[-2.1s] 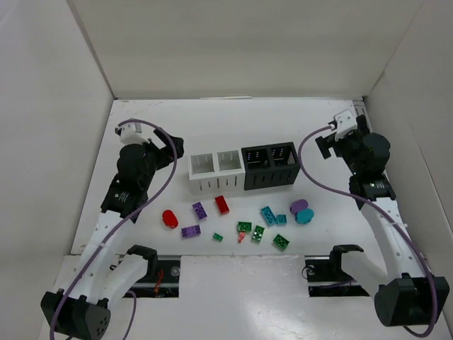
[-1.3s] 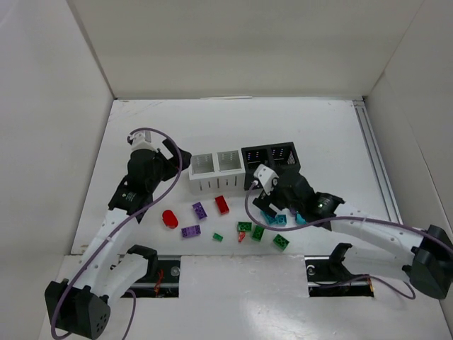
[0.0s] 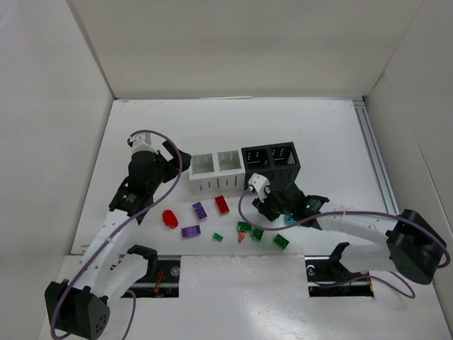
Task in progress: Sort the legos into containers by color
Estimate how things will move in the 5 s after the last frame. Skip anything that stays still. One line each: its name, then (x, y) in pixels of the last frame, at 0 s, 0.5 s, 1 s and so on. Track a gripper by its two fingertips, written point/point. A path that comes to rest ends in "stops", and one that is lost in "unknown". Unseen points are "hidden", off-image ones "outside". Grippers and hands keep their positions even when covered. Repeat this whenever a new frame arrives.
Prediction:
small square teal brick: (290, 218) (290, 218) (290, 218) (290, 218) (290, 218) hidden hidden hidden hidden hidden (282, 163)
robot's left gripper: (168, 166)/(189, 155) (172, 167)/(193, 157) (198, 172)/(222, 172) (264, 199)/(280, 220) (284, 207)/(293, 230) (288, 210)/(293, 224) (284, 211)/(287, 218) (283, 160)/(289, 167) (275, 150)/(282, 157) (271, 143)/(290, 161) (224, 159)/(250, 168)
robot's right gripper: (258, 210)/(262, 203) (271, 145)/(278, 138) (269, 152)/(280, 140) (301, 148)/(323, 134) (322, 165)/(348, 153) (322, 169)/(348, 156) (325, 170)/(351, 158) (325, 181)/(350, 170) (313, 198)/(334, 186) (305, 209)/(324, 195) (291, 218)/(309, 206)

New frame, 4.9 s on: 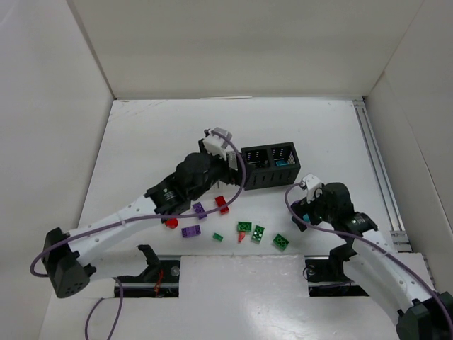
teal oval brick: (304, 216) hidden hidden (279, 196) (273, 193) (270, 190) hidden hidden hidden (282, 160) (282, 160)
purple oval brick: (299, 207) hidden hidden (271, 189) (263, 188) (253, 180) (216, 156) (206, 160) (211, 158) (233, 150) hidden
robot's left gripper: (229, 154)/(254, 164) (217, 172)/(242, 176) (218, 173)/(243, 177) (248, 187)/(265, 202) (252, 183)/(266, 197) (256, 185)/(261, 189) (216, 161)/(222, 162) (205, 166)/(212, 165) (204, 166)/(211, 166) (236, 155)/(243, 155) (252, 154)/(262, 156)
robot's right gripper: (292, 218)/(309, 205) (292, 219)/(312, 213) (293, 218)/(309, 212) (270, 202)/(278, 184) (260, 203)/(265, 182) (259, 196)/(265, 176) (266, 181)/(276, 163) (278, 154)/(291, 141) (274, 159)/(290, 140) (294, 159)/(315, 141) (301, 168)/(323, 152)

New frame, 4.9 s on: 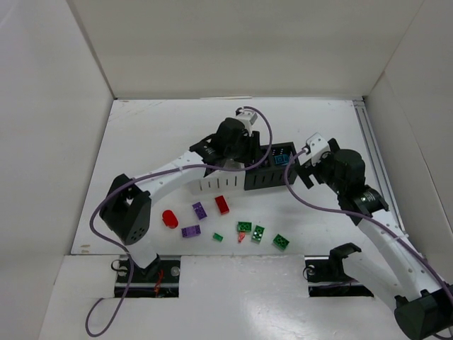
purple studded brick: (200, 210) (200, 210) (200, 210) hidden hidden hidden hidden hidden hidden (256, 164) (256, 164)
robot's left gripper: (253, 153)/(262, 155) (242, 153)/(265, 159) (183, 167)/(207, 154) (169, 182)/(190, 165) (162, 186)/(181, 168) (160, 190)/(179, 171) (164, 193)/(185, 177) (179, 212)/(201, 198) (182, 232)/(202, 215) (187, 245)/(203, 223) (188, 242)/(199, 220)
robot's right gripper: (301, 168)/(322, 152) (291, 176)/(309, 156) (229, 208)/(242, 187) (194, 219)/(211, 203) (189, 216)/(205, 205) (195, 214)/(202, 209) (208, 192)/(215, 185) (249, 160)/(255, 153) (248, 164)/(265, 147) (261, 166)/(279, 149) (272, 164)/(292, 148)

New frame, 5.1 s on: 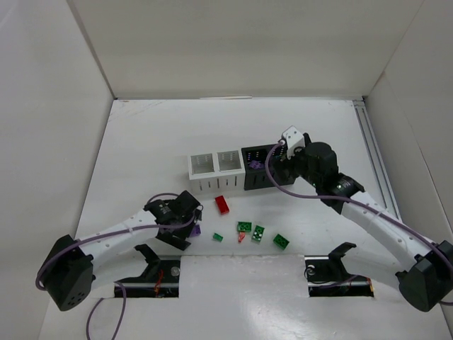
purple rectangular brick: (190, 231) hidden hidden hidden hidden hidden (258, 163) (258, 163) (258, 163) hidden hidden
robot's left gripper: (189, 241)/(199, 220) (194, 233)/(197, 226) (223, 202)/(229, 196) (250, 152)/(258, 150) (257, 155)/(265, 154) (248, 157)/(267, 155) (218, 172)/(246, 171) (202, 181)/(228, 176) (197, 197)/(222, 191) (195, 207)/(219, 199) (209, 208)/(232, 205)
robot's right gripper: (274, 164)/(293, 148) (281, 165)/(301, 150) (296, 161)/(320, 147) (307, 165)/(332, 154) (309, 175)/(334, 163) (289, 203)/(306, 182) (273, 247)/(282, 224) (278, 243)/(282, 235) (248, 197)/(252, 188) (226, 166)/(230, 158) (228, 168)/(239, 147)

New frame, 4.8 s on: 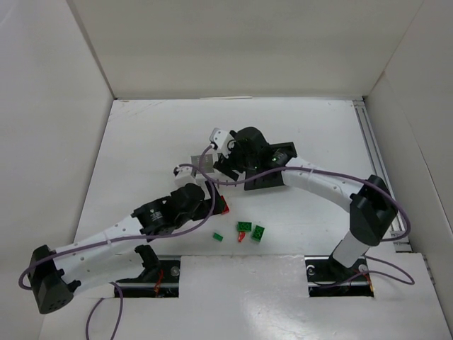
green studded brick: (244, 227) (244, 227) (244, 227) hidden hidden (228, 167) hidden (228, 167) stops
green studded brick: (258, 234) (258, 234) (258, 234) (258, 234) (258, 234) (258, 234) (258, 234) hidden (314, 237) (314, 237) hidden
robot's left gripper: (201, 208)/(225, 202) (228, 215)/(253, 221) (235, 219)/(253, 224) (241, 223)/(252, 225) (224, 160)/(237, 159) (217, 155)/(240, 154) (204, 166)/(232, 164) (195, 184)/(222, 180) (194, 184)/(220, 179) (199, 190)/(224, 186) (204, 190)/(229, 189)
robot's right gripper: (223, 169)/(233, 149) (265, 163)/(283, 141) (293, 177)/(313, 159) (294, 182)/(314, 164) (293, 192)/(311, 173) (274, 215)/(283, 191) (259, 246)/(258, 221) (254, 241)/(254, 219) (254, 230)/(254, 220) (292, 231)/(312, 219) (295, 240)/(317, 232)

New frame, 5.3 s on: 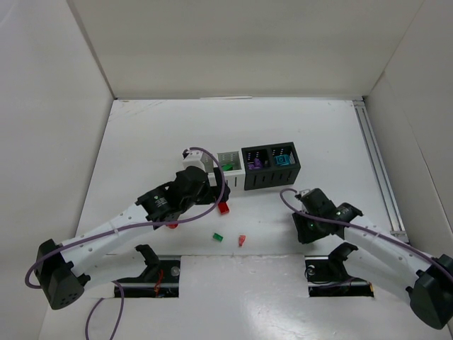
green studded brick: hidden (252, 160) (237, 160) (228, 162) (230, 166) (230, 166) (230, 166) hidden (230, 166) stops
small green brick: (218, 237) (218, 237) (218, 237) (218, 237) (219, 237) (221, 238) (222, 238) hidden hidden hidden (229, 166)
robot's left gripper: (203, 190)/(229, 189) (202, 193)/(227, 190) (199, 211)/(223, 204) (204, 223)/(227, 217) (209, 240)/(226, 235) (218, 237)/(228, 233) (218, 235)/(222, 234) (219, 177)/(223, 176) (220, 159)/(229, 156) (201, 162)/(228, 153) (177, 183)/(202, 171)
robot's right gripper: (299, 240)/(310, 236) (277, 209)/(283, 204) (227, 155)/(232, 147) (224, 162)/(235, 142) (243, 167)/(256, 146) (260, 167)/(274, 148) (267, 170)/(282, 152) (284, 172)/(304, 151) (282, 177)/(300, 156) (243, 212)/(251, 188) (223, 216)/(231, 193)

